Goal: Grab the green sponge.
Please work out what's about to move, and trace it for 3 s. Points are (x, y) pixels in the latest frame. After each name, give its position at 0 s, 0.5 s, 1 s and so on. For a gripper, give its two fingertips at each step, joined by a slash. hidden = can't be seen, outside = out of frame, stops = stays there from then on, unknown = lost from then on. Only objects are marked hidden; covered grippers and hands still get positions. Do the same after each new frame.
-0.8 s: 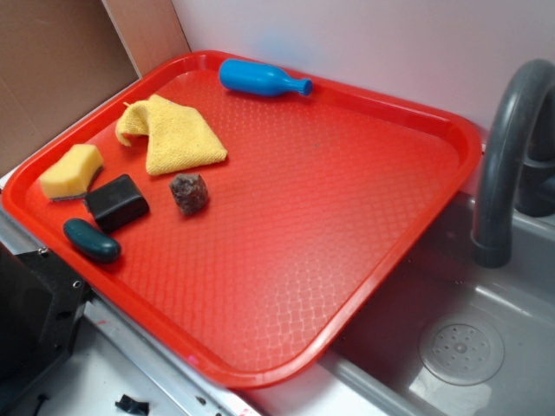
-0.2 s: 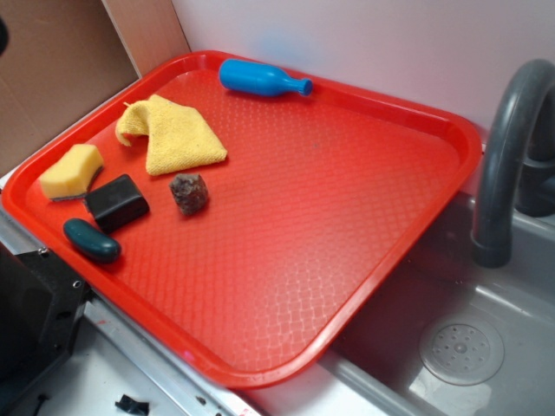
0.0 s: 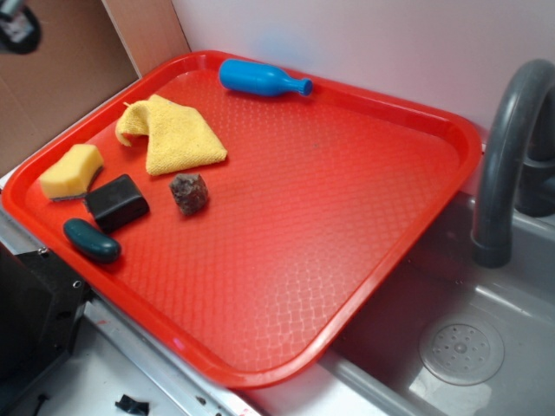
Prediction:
yellow and green sponge: (72, 173) (72, 173) (72, 173) (69, 174) (70, 172) (72, 147) (73, 80)
robot's right gripper: outside/(24, 35) (21, 82)/(81, 78) (52, 134)/(106, 135) (71, 166)/(120, 170) (84, 168)/(120, 172) (89, 138)/(115, 139) (107, 24)/(131, 18)

